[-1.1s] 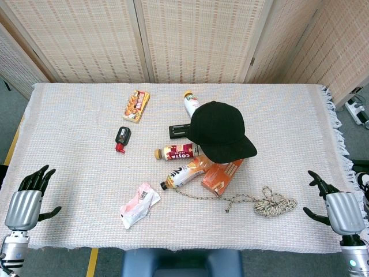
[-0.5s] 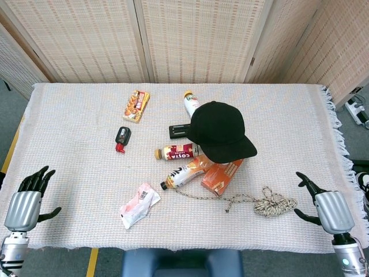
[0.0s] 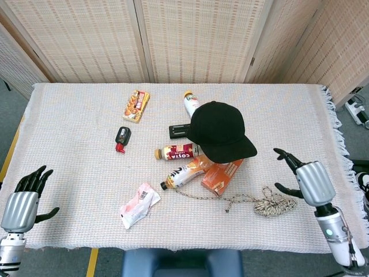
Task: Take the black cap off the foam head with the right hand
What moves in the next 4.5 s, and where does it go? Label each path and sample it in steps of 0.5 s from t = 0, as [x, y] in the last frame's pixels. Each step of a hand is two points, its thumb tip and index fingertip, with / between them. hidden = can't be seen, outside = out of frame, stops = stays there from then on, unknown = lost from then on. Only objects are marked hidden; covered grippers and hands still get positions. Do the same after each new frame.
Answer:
black baseball cap: [221, 132] [221, 132] [220, 132] [219, 122] [225, 110] [244, 103] [269, 120] [275, 140] [271, 144] [270, 145]
left robot hand: [59, 208]/[52, 170] [58, 208]/[52, 171] [58, 208]/[51, 171] [59, 208]/[53, 170] [62, 207]/[56, 170] [64, 207]/[60, 170] [67, 208]/[63, 170] [68, 209]/[64, 171] [65, 209]/[61, 171] [63, 208]/[57, 170]
right robot hand: [275, 184]/[274, 149] [247, 166]/[245, 137] [242, 157]/[239, 144] [244, 139]/[243, 132] [250, 121]/[249, 112] [264, 107]/[262, 97] [290, 120]/[288, 109] [294, 146]/[291, 134] [286, 164]/[289, 140] [285, 174]/[295, 133]

